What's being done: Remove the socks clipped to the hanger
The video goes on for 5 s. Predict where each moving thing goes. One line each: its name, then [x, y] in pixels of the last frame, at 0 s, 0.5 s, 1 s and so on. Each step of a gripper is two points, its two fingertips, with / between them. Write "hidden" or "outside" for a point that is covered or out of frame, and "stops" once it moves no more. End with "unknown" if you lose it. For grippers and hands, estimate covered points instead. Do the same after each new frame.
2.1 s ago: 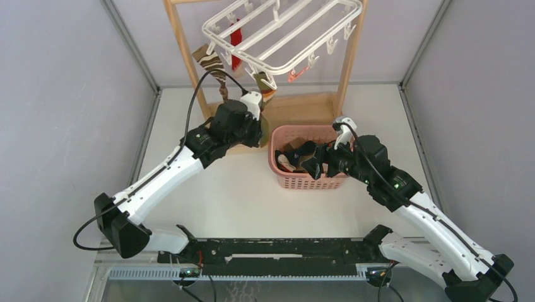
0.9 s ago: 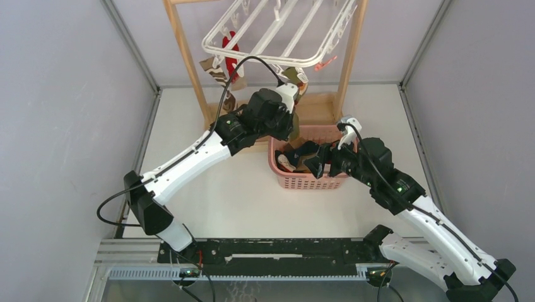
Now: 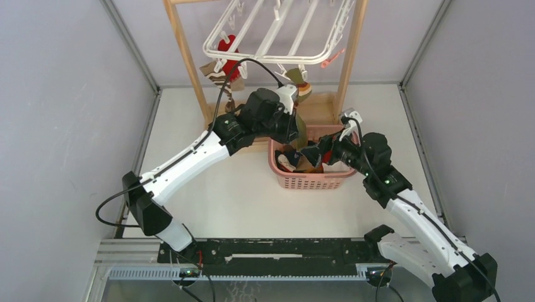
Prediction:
olive green striped sock: [299, 107] [290, 107] [289, 107] [288, 108] [287, 108] [284, 108] stops
robot's left gripper: [300, 135]/[300, 135] [294, 138]/[294, 138] [293, 140]/[293, 140] [292, 139]/[292, 139] [287, 138]/[292, 140] [281, 140]/[292, 143] [273, 137]/[286, 141] [249, 130]/[265, 133] [243, 121]/[261, 124] [240, 116]/[262, 119] [238, 109]/[261, 112]
robot's right gripper: [301, 148]/[319, 139] [292, 149]/[307, 137] [288, 151]/[301, 140] [290, 149]/[299, 141] [292, 147]/[295, 145] [291, 146]/[291, 146] [291, 147]/[291, 147] [289, 145]/[289, 145] [295, 142]/[295, 142] stops

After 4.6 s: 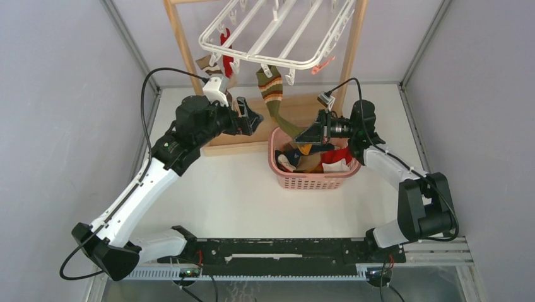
brown and white striped sock: [217, 80] [217, 81] [217, 81] [221, 83] [224, 86] [225, 89] [221, 89] stops
robot's left gripper: [239, 114]/[261, 116] [238, 109]/[261, 112] [238, 103]/[261, 107] [234, 95]/[256, 99] [238, 88]/[260, 95] [250, 81]/[269, 90] [257, 75]/[275, 87] [261, 73]/[278, 84] [262, 70]/[277, 82] [262, 66]/[274, 77] [264, 64]/[274, 73]

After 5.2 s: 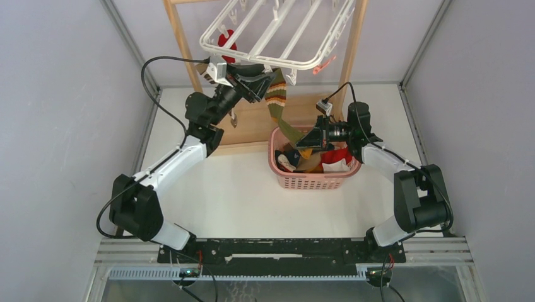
olive green striped sock: [283, 110] [283, 111] [291, 135] [297, 141] [301, 143] [305, 144] [296, 145] [291, 151] [291, 154] stops
brown and white striped sock: [221, 91] [222, 89] [219, 88] [219, 86] [220, 84] [221, 82] [213, 80] [220, 85] [222, 87] [220, 86] [218, 85]
robot's left gripper: [266, 64]/[275, 72] [268, 64]/[273, 68] [269, 64]/[273, 67] [267, 65]/[275, 72] [254, 70]/[272, 82] [244, 94]/[264, 103] [227, 126]/[248, 132] [223, 130]/[245, 135] [225, 131]/[248, 135] stops
robot's right gripper: [295, 145]/[295, 145] [295, 146]/[295, 146] [294, 146]/[294, 146] [300, 141]/[300, 141] [309, 133]/[309, 133] [305, 133]/[305, 133] [291, 131]/[291, 131] [286, 142]/[286, 142] [283, 153]/[287, 153] [283, 158]/[299, 153] [293, 141]/[310, 132]

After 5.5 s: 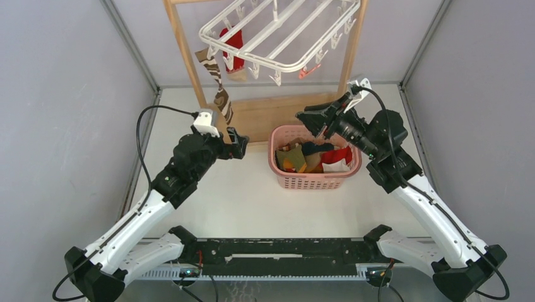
brown and white striped sock: [216, 84] [215, 81] [214, 78] [216, 73] [216, 71] [219, 69] [218, 69] [217, 67] [216, 66] [217, 65] [221, 63]
red sock with beige toe: [233, 53] [232, 52] [232, 50] [234, 50] [236, 50] [238, 48] [237, 48] [240, 46] [243, 43] stops
robot's left gripper: [224, 135]/[247, 137] [223, 135]/[246, 137] [221, 135]/[245, 137] [214, 128]/[239, 128] [214, 111]/[238, 108] [215, 96]/[239, 92] [214, 90]/[238, 85] [214, 84]/[236, 79] [227, 83]/[227, 83] [220, 93]/[222, 93] [208, 98]/[232, 94]
robot's right gripper: [297, 114]/[305, 108] [292, 91]/[296, 88] [280, 71]/[293, 64] [299, 58]/[312, 54] [310, 62]/[326, 57] [328, 89]/[344, 80] [319, 108]/[335, 101] [317, 112]/[332, 104] [316, 114]/[331, 107] [313, 120]/[326, 114] [311, 121]/[324, 115]

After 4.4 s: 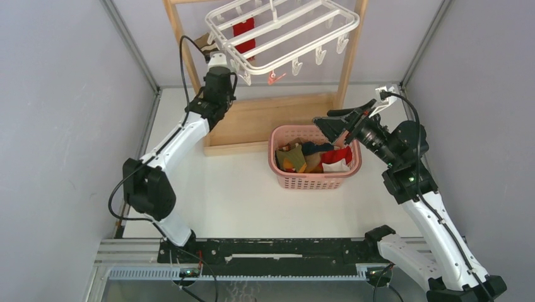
brown and white striped sock: [216, 65] [221, 64] [219, 63] [218, 63] [217, 64] [217, 66] [217, 72] [218, 83] [222, 90] [226, 96] [233, 102]
red sock with beige toe: [244, 42] [244, 42] [245, 42] [244, 42] [245, 42] [246, 44] [245, 45] [234, 53] [233, 57] [231, 61] [228, 63]
robot's left gripper: [223, 89]/[223, 89] [208, 98]/[232, 95] [212, 96]/[235, 88] [215, 88]/[236, 78] [215, 87]/[234, 76] [226, 78]/[226, 78] [225, 86]/[225, 86] [227, 98]/[227, 98] [219, 95]/[219, 95] [227, 100]/[227, 100] [239, 107]/[239, 107]
robot's right gripper: [315, 117]/[328, 111] [312, 121]/[324, 115] [310, 124]/[323, 117] [315, 123]/[328, 117] [319, 123]/[331, 118] [319, 124]/[332, 119] [319, 127]/[330, 122] [319, 130]/[329, 124] [319, 130]/[330, 124] [316, 132]/[326, 126] [312, 136]/[323, 130]

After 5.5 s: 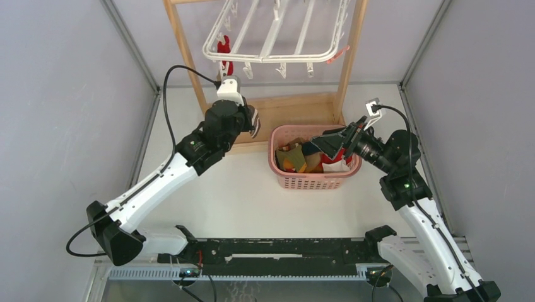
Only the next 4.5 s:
brown and white striped sock: [242, 107] [255, 104] [267, 106] [277, 112] [284, 119] [287, 123] [287, 123] [286, 124] [284, 128] [282, 132]
red sock with beige toe: [225, 63] [220, 68] [228, 66] [227, 72] [223, 78] [225, 77] [226, 77] [224, 80] stops
robot's left gripper: [251, 110]/[251, 110] [265, 105]/[265, 105] [280, 101]/[280, 101] [286, 105]/[286, 105] [290, 111]/[290, 111] [291, 113]/[291, 113] [293, 115]/[293, 115] [294, 116]/[294, 116] [292, 121]/[292, 121] [281, 124]/[288, 126]
robot's right gripper: [312, 138]/[323, 132] [312, 139]/[324, 134] [315, 140]/[328, 134] [305, 147]/[318, 141] [288, 146]/[302, 137] [286, 139]/[301, 129] [281, 136]/[296, 126] [280, 138]/[290, 129] [281, 139]/[284, 135] [281, 140]/[281, 140]

